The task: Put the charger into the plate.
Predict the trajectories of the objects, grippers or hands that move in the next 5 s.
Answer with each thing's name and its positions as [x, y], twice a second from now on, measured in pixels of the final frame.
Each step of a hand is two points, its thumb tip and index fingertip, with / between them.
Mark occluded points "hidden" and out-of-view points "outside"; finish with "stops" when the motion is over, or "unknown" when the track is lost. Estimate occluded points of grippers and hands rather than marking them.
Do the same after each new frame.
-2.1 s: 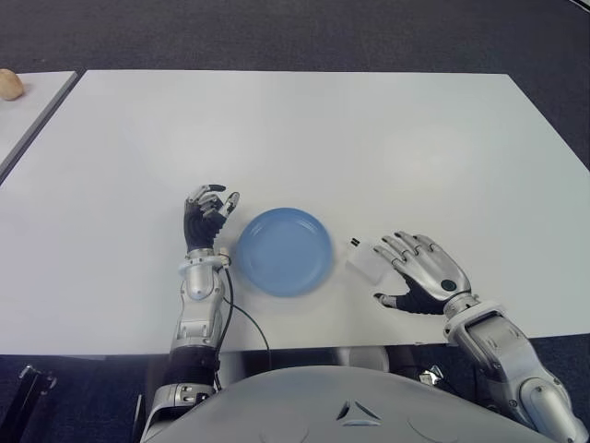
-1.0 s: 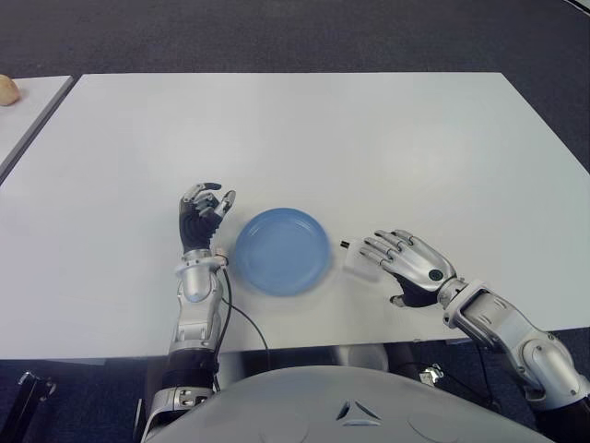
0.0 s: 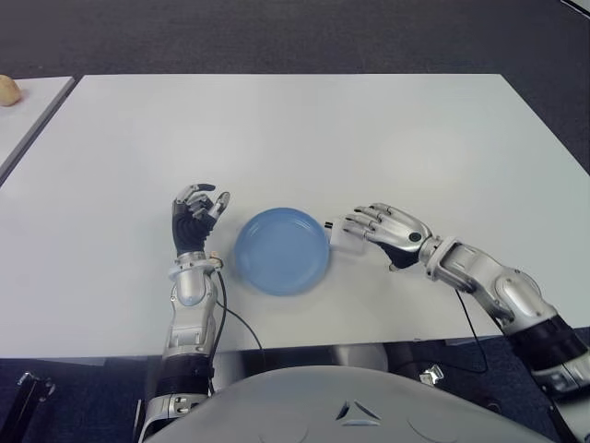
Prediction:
white charger: [348, 236] [347, 223] [347, 223] [347, 223] [348, 223] [346, 223] [346, 222] [347, 222] [346, 221] [346, 220] [341, 211]
right robot hand: [390, 269]/[343, 228] [391, 246]/[348, 204] [394, 232]/[354, 191] [397, 223]/[360, 183] [398, 220]/[368, 175] [367, 239]/[357, 194] [351, 236]/[353, 201] [349, 231]/[350, 199] [346, 231]/[347, 203] [343, 231]/[344, 206] [336, 224]/[338, 199]

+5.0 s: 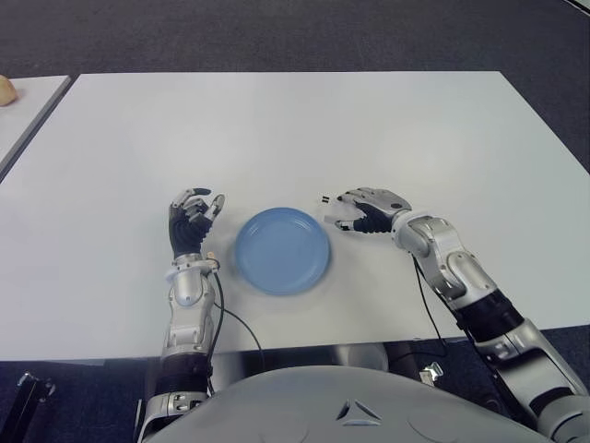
white charger: [341, 210] [340, 201] [339, 200] [340, 201] [339, 199] stops
right robot hand: [336, 223]/[337, 198] [334, 214]/[338, 189] [333, 214]/[336, 188] [334, 217]/[336, 189] [334, 217]/[336, 188] [334, 214]/[336, 184] [333, 204]/[337, 173] [332, 182]/[340, 150] [335, 172]/[345, 139] [334, 181]/[344, 150] [331, 198]/[339, 170]

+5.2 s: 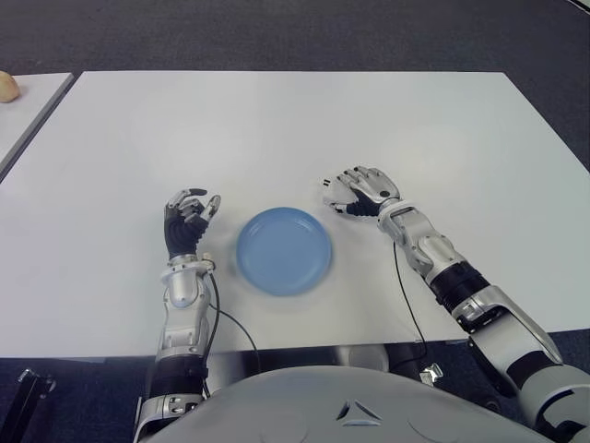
white charger: [340, 195] [337, 205] [335, 215] [334, 218] [334, 216] [335, 214] [337, 213] [338, 211] [338, 197] [337, 182] [324, 165]
right robot hand: [330, 204]/[337, 177] [328, 218]/[335, 186] [326, 232]/[332, 194] [325, 238]/[330, 196] [326, 236]/[331, 194] [329, 234]/[335, 194] [332, 233]/[338, 194] [336, 231]/[342, 194] [335, 216]/[342, 179] [334, 202]/[343, 163] [321, 189]/[330, 143]

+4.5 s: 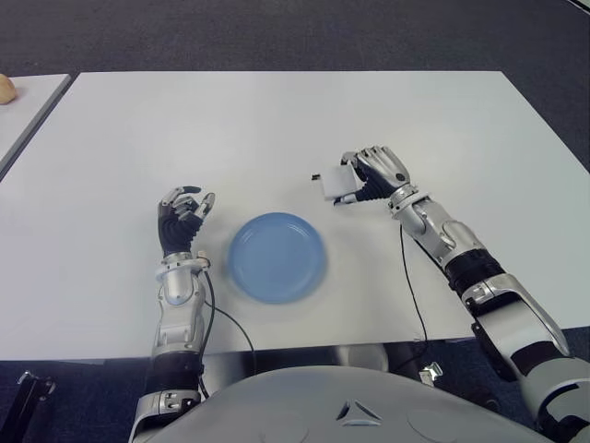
white charger: [337, 182] [324, 165] [306, 167] [289, 205] [291, 237] [301, 249] [304, 248] [293, 250] stops
right robot hand: [334, 202]/[343, 163] [321, 189]/[330, 143] [306, 194]/[309, 142] [296, 230]/[286, 179] [302, 258]/[284, 213] [313, 268]/[295, 228] [318, 267]/[297, 227] [313, 256]/[282, 218] [313, 247]/[287, 211] [313, 238]/[292, 204] [313, 229]/[297, 197]

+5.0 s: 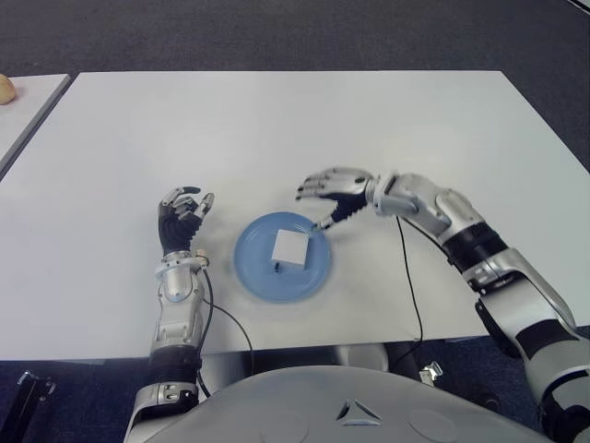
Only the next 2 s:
right robot hand: [313, 229]/[297, 197] [306, 184]/[289, 149] [318, 192]/[315, 153] [318, 195]/[329, 172] [325, 206]/[340, 187]

